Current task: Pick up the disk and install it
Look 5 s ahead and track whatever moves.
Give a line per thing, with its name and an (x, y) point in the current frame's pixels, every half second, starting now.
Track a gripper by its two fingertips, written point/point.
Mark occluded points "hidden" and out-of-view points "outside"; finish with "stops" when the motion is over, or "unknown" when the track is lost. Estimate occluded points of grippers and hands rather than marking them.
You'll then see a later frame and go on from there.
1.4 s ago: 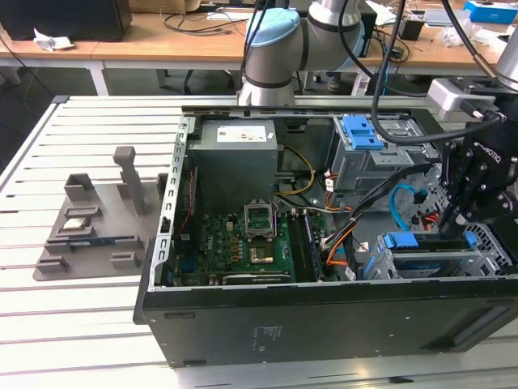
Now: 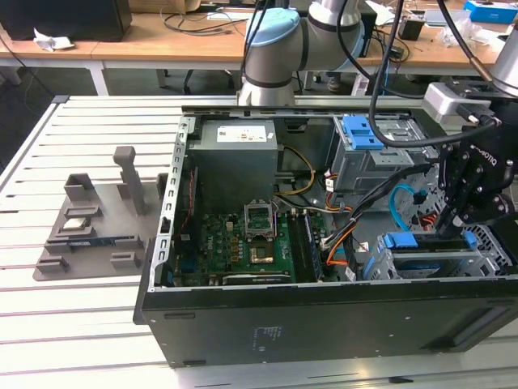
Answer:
gripper: (443, 230)/(445, 234) (443, 227)/(448, 235) (461, 208)/(461, 208) (459, 196)/(459, 196) (459, 196)/(459, 196) (456, 190)/(463, 202) (436, 184)/(445, 199) (414, 187)/(423, 202) (413, 190)/(422, 204) (416, 195)/(418, 198) (420, 204)/(423, 207)

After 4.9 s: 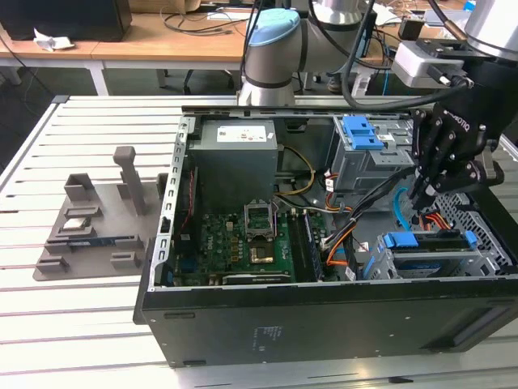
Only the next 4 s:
blue SATA cable: (405, 205) (409, 208) (412, 211) (415, 214) stops
gripper: (419, 201)/(421, 205) (431, 220)/(433, 224) (434, 224)/(437, 227) (433, 226)/(435, 230) (432, 229)/(434, 233) (431, 229)/(434, 233) (433, 222)/(439, 231) (448, 206)/(448, 206) (449, 204)/(449, 205)

